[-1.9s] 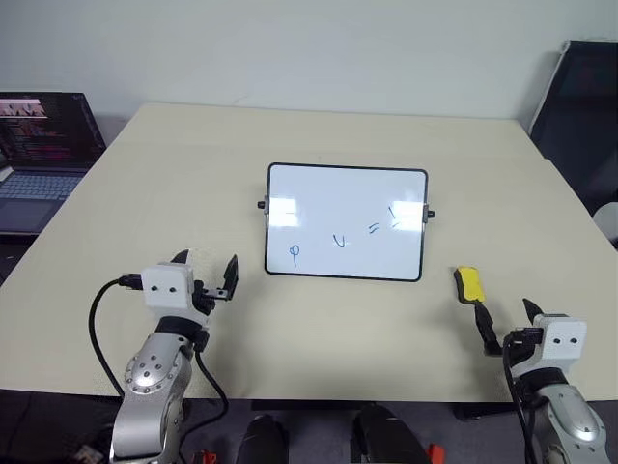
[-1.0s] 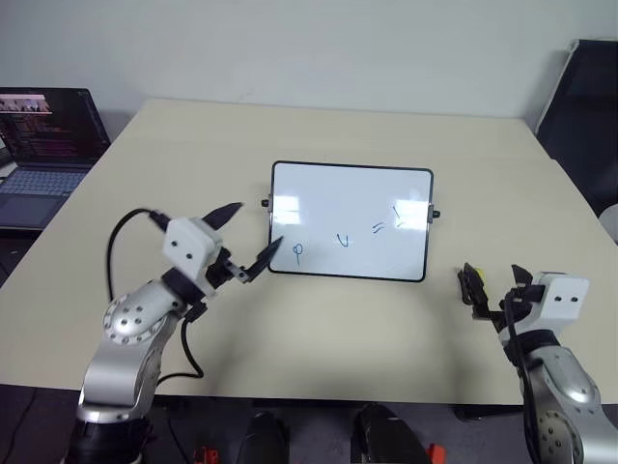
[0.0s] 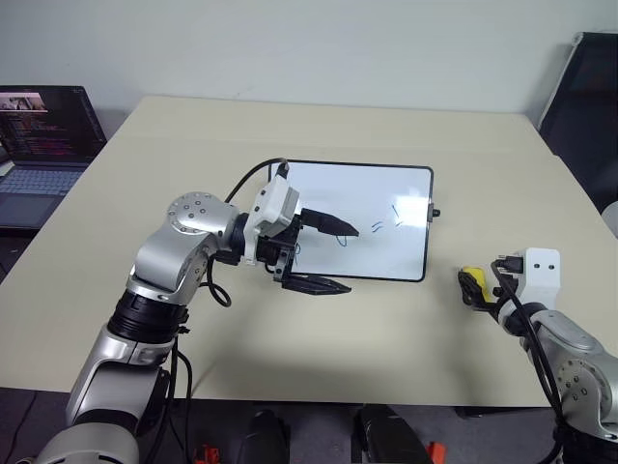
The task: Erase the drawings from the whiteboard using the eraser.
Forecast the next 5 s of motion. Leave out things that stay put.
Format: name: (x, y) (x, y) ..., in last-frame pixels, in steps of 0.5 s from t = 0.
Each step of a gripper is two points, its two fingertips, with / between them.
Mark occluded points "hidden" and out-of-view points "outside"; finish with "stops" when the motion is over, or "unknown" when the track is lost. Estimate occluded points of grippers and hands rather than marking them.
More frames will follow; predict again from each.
yellow and black eraser: (471, 286) (471, 286) (471, 286) (450, 281) (436, 269) (424, 256) (412, 244) (407, 251) (400, 258) (394, 274) (384, 251)
left gripper: (359, 234)/(352, 290) (354, 240)/(348, 293) (338, 245)/(338, 294) (314, 235)/(334, 274) (311, 227)/(336, 264) (313, 221)/(339, 258) (316, 215)/(342, 252) (290, 225)/(318, 260) (259, 238)/(287, 270) (251, 237)/(279, 269) (266, 235)/(293, 269)
right gripper: (459, 271)/(504, 268) (456, 275)/(494, 273) (459, 277)/(486, 275) (433, 272)/(458, 270) (418, 263)/(441, 259) (407, 255)/(429, 246) (397, 246)/(417, 234) (389, 251)/(409, 240) (379, 256)/(400, 246) (369, 274)/(391, 261) (361, 249)/(383, 238)

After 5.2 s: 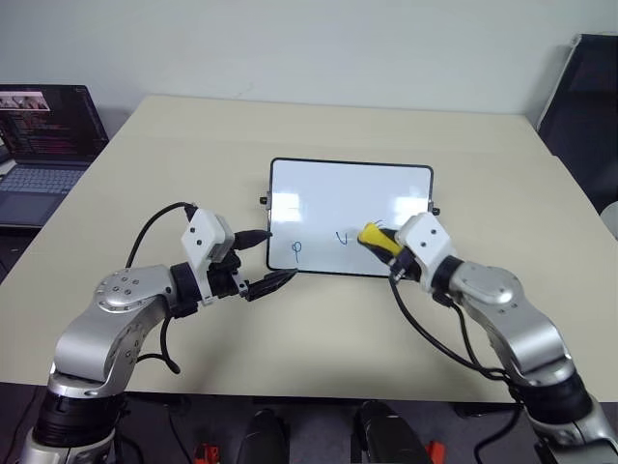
yellow and black eraser: (380, 242) (387, 230) (394, 228) (385, 250) (386, 264) (388, 277) (382, 279) (368, 263) (356, 244) (365, 234) (363, 235)
left gripper: (272, 234)/(298, 270) (279, 235)/(302, 272) (279, 236)/(301, 273) (272, 241)/(295, 276) (253, 243)/(278, 275) (234, 246)/(262, 274) (241, 249)/(268, 279) (254, 252)/(277, 287) (265, 251)/(287, 287) (267, 250)/(288, 287) (262, 252)/(284, 287)
right gripper: (358, 240)/(380, 228) (370, 231)/(390, 219) (378, 230)/(396, 217) (367, 252)/(385, 239) (365, 265)/(385, 253) (362, 278)/(384, 266) (356, 280)/(378, 267) (348, 267)/(366, 252) (341, 250)/(356, 234) (351, 239)/(366, 223) (348, 239)/(364, 224)

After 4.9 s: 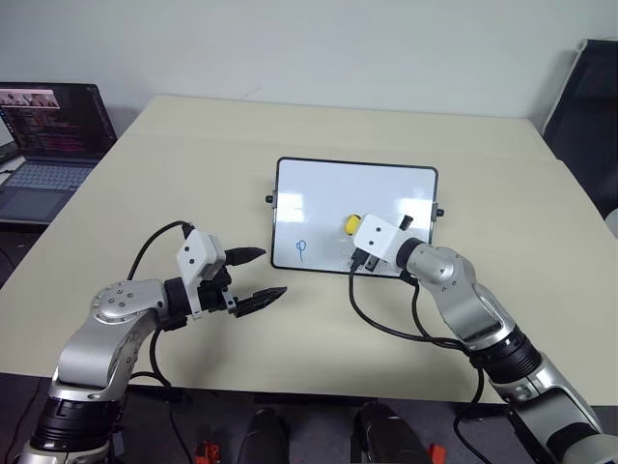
yellow and black eraser: (363, 230) (364, 254) (362, 275) (356, 276) (321, 240) (308, 262) (315, 238) (346, 245) (445, 268) (478, 272) (479, 273)
left gripper: (267, 250)/(288, 287) (242, 256)/(267, 288) (222, 260)/(250, 287) (219, 262)/(248, 290) (222, 257)/(250, 287) (232, 259)/(258, 290) (238, 260)/(263, 292) (263, 253)/(284, 289) (359, 248)/(364, 296) (411, 254)/(410, 304) (404, 255)/(408, 302)
right gripper: (349, 235)/(364, 219) (343, 258)/(361, 243) (337, 278)/(357, 262) (333, 280)/(351, 264) (307, 246)/(320, 228) (297, 272)/(302, 251) (302, 246)/(310, 226) (332, 249)/(346, 234) (430, 263)/(453, 259) (464, 264)/(489, 262) (464, 255)/(503, 252)

